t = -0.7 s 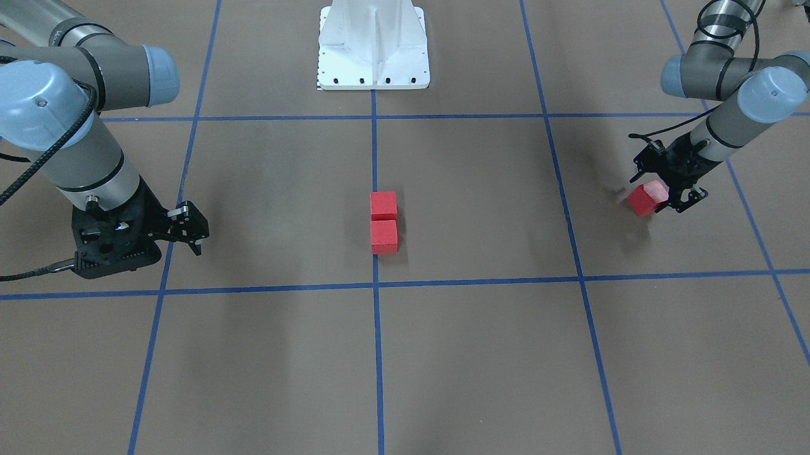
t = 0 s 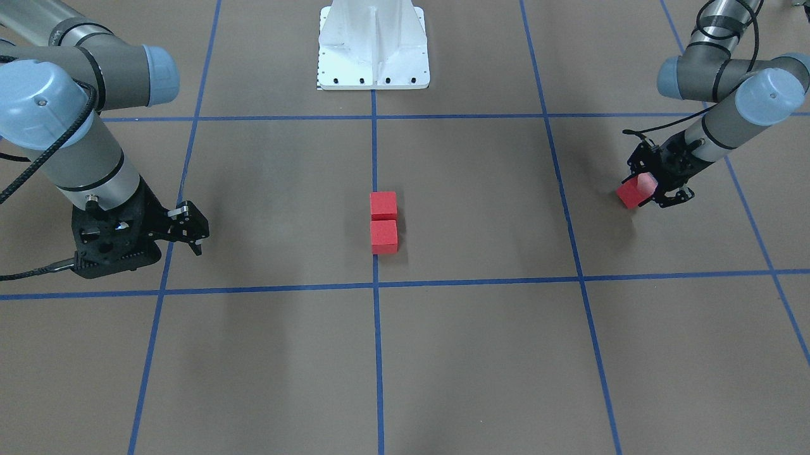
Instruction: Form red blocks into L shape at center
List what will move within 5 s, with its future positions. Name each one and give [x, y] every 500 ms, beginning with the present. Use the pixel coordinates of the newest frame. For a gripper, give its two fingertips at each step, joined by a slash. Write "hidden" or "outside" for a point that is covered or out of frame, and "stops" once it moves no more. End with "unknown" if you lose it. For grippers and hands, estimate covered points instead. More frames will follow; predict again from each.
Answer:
red block: [635, 191] [589, 205] [543, 219] [488, 232] [452, 238] [439, 237] [426, 237] [418, 234] [414, 233] stops
robot's left gripper: [639, 204]/[624, 185] [598, 217]/[583, 195] [547, 234]/[535, 210] [494, 246]/[484, 223] [444, 259]/[435, 236] [432, 257]/[427, 234] [426, 254]/[421, 231] [412, 249]/[409, 226] stops
robot's right gripper: [196, 252]/[137, 266] [188, 254]/[127, 269] [129, 260]/[65, 275] [84, 258]/[17, 272] [72, 258]/[5, 270] [65, 260]/outside stops

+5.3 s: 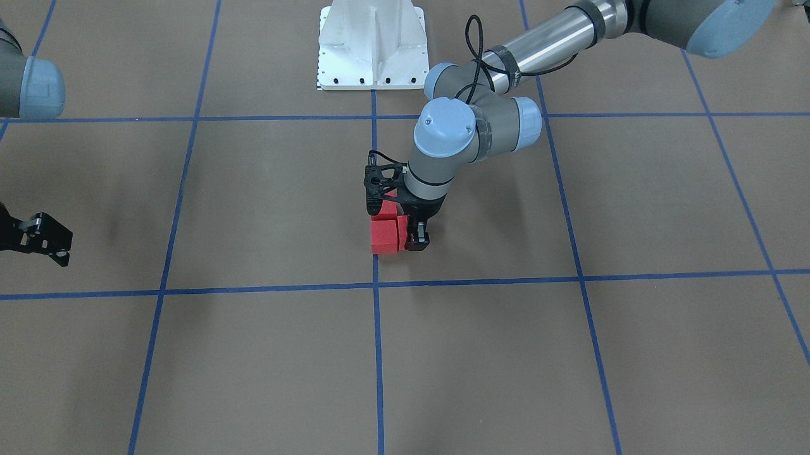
robot's left gripper: [409, 249]/[407, 226] [405, 249]/[403, 226] [402, 251]/[400, 224] [403, 256]/[400, 220] [410, 265]/[408, 228] [424, 252]/[419, 212] [460, 254]/[443, 212] [588, 290]/[549, 246] [741, 293]/[680, 255] outside outside
robot's right gripper: [63, 262]/outside [63, 262]/outside [63, 262]/outside [64, 262]/outside [64, 262]/outside [65, 262]/outside [61, 261]/outside [51, 260]/outside outside outside outside

